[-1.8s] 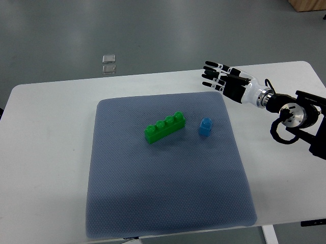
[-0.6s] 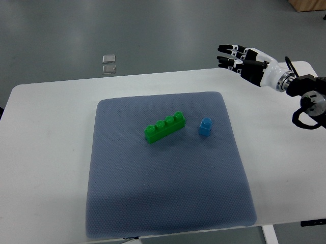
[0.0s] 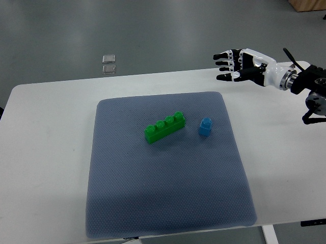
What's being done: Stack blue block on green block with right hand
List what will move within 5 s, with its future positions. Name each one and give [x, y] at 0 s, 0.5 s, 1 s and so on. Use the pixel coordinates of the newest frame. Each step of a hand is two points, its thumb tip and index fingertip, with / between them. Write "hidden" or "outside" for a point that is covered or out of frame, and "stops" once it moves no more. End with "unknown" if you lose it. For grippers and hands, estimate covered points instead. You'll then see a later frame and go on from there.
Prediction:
right robot hand: [216, 78]/[213, 57] [213, 104]/[201, 82] [216, 123]/[200, 106] [211, 135]/[193, 121] [215, 133]/[197, 121] [215, 133]/[198, 121] [213, 133]/[198, 123] [212, 133]/[197, 125] [210, 133]/[196, 126] [208, 132]/[196, 127] [206, 132]/[196, 127]

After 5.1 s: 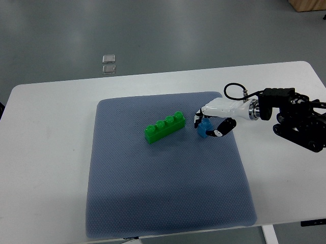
blue block: [205, 128] [205, 126] [189, 107] [171, 103] [164, 114] [168, 115] [171, 116] stops
right robot hand: [206, 132]/[196, 128] [205, 131]/[196, 127] [190, 112]/[180, 108] [172, 108]/[162, 103] [165, 119]/[155, 115] [168, 120]/[158, 116] [171, 120]/[161, 117] [172, 122]/[162, 119] [172, 123]/[162, 120] [171, 124]/[161, 120] [173, 127]/[161, 120]

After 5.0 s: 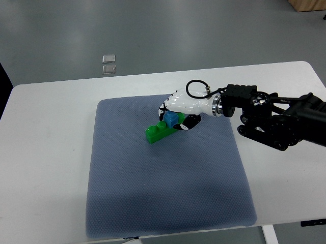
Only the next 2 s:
right robot hand: [173, 127]/[161, 120] [174, 129]/[157, 119] [170, 119]/[153, 102] [185, 87]/[175, 66] [206, 83]/[190, 69]

